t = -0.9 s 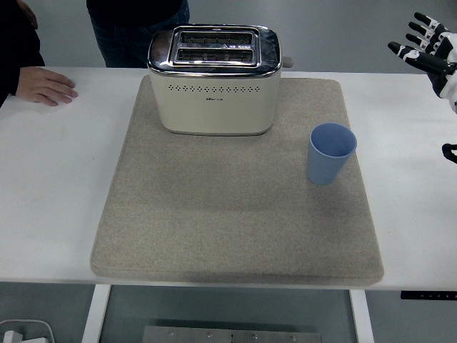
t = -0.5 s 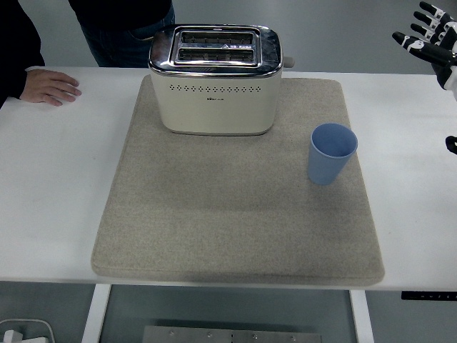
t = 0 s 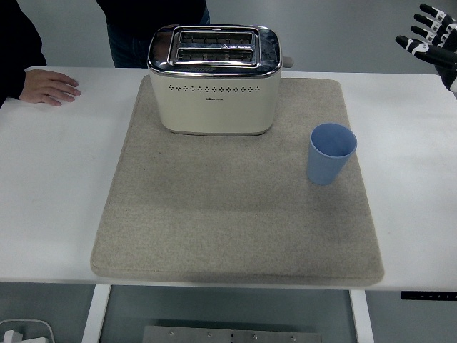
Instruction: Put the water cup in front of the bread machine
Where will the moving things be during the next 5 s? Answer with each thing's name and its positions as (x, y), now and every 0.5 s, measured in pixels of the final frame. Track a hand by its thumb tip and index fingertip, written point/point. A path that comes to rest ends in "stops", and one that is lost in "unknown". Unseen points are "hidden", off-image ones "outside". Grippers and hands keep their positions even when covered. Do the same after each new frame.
blue plastic cup: (331, 153) (331, 153) (331, 153) (331, 153) (329, 152) (325, 145) (290, 136) (239, 135) (214, 140) (212, 147) (219, 150)
black and white robot hand: (396, 39)/(421, 6) (394, 97)/(404, 53) (379, 160)/(381, 113) (353, 182)/(353, 135) (327, 174)/(335, 130) (316, 164)/(327, 122) (280, 155)/(293, 113) (230, 154)/(242, 112) (205, 159)/(216, 116) (203, 161)/(212, 115) (225, 156)/(230, 107)
human hand on the right: (54, 75)/(79, 84) (54, 75)/(79, 84) (54, 75)/(79, 84) (44, 71)/(66, 81) (29, 62)/(49, 75) (23, 59)/(42, 72) (23, 60)/(42, 72) (22, 60)/(42, 72) (22, 63)/(41, 71) stops

